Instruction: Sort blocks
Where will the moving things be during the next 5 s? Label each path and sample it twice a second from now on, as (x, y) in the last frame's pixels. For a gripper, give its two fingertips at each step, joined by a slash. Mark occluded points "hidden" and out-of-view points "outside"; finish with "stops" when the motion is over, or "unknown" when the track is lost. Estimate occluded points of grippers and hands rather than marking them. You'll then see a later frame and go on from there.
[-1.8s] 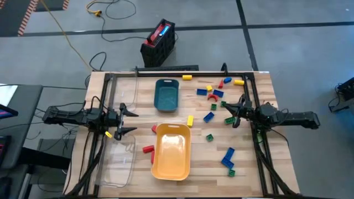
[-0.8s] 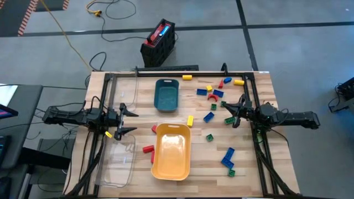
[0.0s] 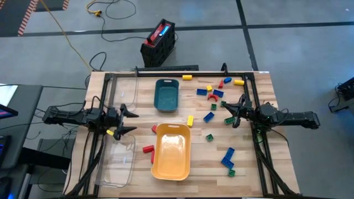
red rectangular block: (155, 129) (155, 129) (155, 129) (155, 129) (155, 129) (155, 129) (155, 129) (155, 130) (153, 127) (151, 122) (148, 117)
robot's left gripper: (139, 118)/(137, 128) (139, 118)/(137, 127) (139, 117)/(138, 126) (137, 113)/(136, 123) (145, 115)/(145, 126) (150, 120)/(148, 130) (156, 121)/(153, 131) (157, 125)/(154, 134) (156, 127)/(155, 131) (152, 122)/(151, 126) (148, 114)/(147, 118)
robot's right gripper: (223, 105)/(223, 105) (223, 105)/(223, 105) (223, 106)/(223, 106) (223, 106)/(223, 106) (215, 105)/(215, 104) (211, 111)/(213, 103) (211, 117)/(213, 108) stops

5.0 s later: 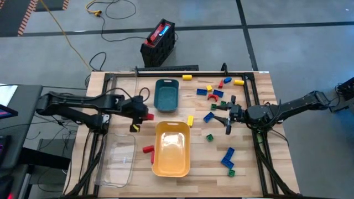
red rectangular block: (148, 117) (157, 99) (165, 93) (165, 96) stops
robot's left gripper: (148, 114)/(147, 118) (157, 96)/(157, 100) (166, 91)/(166, 95) (165, 94)/(164, 100) (164, 86)/(164, 94) (158, 101)/(157, 110) (143, 123)/(143, 132) (147, 141)/(147, 150) (146, 146)/(146, 154) stops
robot's right gripper: (211, 116)/(213, 107) (204, 110)/(207, 103) (198, 117)/(200, 110) (198, 117)/(200, 110) (198, 116)/(200, 108) (197, 118)/(199, 110) (193, 126)/(195, 119) (193, 125)/(195, 118) (193, 129)/(195, 121) stops

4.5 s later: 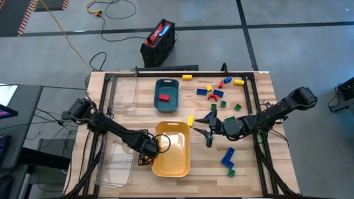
robot's left gripper: (147, 145)/(147, 154) (147, 146)/(147, 152) (146, 144)/(146, 149) (143, 132)/(143, 137) (134, 109)/(135, 113) (136, 96)/(137, 100) (153, 92)/(154, 96) (163, 90)/(163, 94) (164, 90)/(164, 94) (165, 89)/(164, 95) (166, 80)/(166, 86)

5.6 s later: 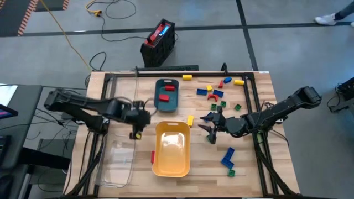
red rectangular block: (153, 157) hidden hidden hidden hidden hidden hidden hidden hidden (159, 98) (164, 92)
robot's left gripper: (147, 119)/(146, 126) (142, 144)/(142, 154) (150, 150)/(151, 160) (152, 151)/(151, 164) (154, 149)/(152, 164) (155, 150)/(154, 164) (154, 151)/(154, 161) (149, 137)/(149, 147) (151, 106)/(152, 116) (162, 89)/(163, 98) (167, 86)/(167, 95)
robot's right gripper: (198, 125)/(200, 118) (198, 125)/(200, 118) (198, 125)/(200, 119) (198, 126)/(200, 119) (198, 126)/(200, 119) (198, 127)/(200, 120) (198, 127)/(200, 120) (198, 127)/(200, 120) (198, 130)/(200, 122) (201, 129)/(203, 122) (202, 134)/(204, 126)

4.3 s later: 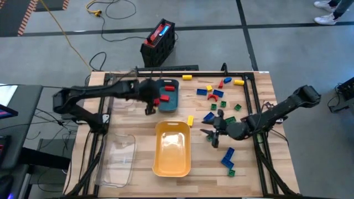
red rectangular block: (157, 101) (162, 95) (168, 89) (166, 93) stops
robot's left gripper: (157, 94)/(158, 103) (167, 87)/(167, 96) (166, 88)/(166, 96) (166, 87)/(166, 98) (169, 89)/(169, 102) (165, 101)/(164, 114) (160, 106)/(160, 120) (155, 105)/(155, 119) (153, 122)/(152, 135) (146, 124)/(146, 138) (145, 125)/(145, 139)
robot's right gripper: (200, 130)/(202, 123) (202, 133)/(204, 125) (202, 134)/(204, 126) (203, 131)/(205, 123) (210, 140)/(212, 132) (209, 144)/(208, 134) (212, 143)/(209, 134) (211, 142)/(210, 136) (206, 138)/(206, 135) (189, 137)/(188, 133) (173, 148)/(172, 144)

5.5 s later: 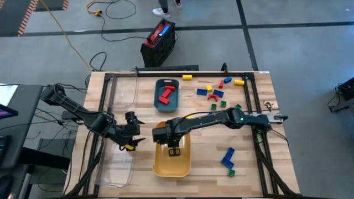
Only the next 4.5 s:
robot's right gripper: (172, 144)/(172, 139) (173, 145)/(172, 138) (173, 145)/(172, 136) (181, 127)/(181, 117) (198, 117)/(198, 107) (209, 120)/(209, 110) (212, 122)/(209, 114) (213, 119)/(210, 112) stops

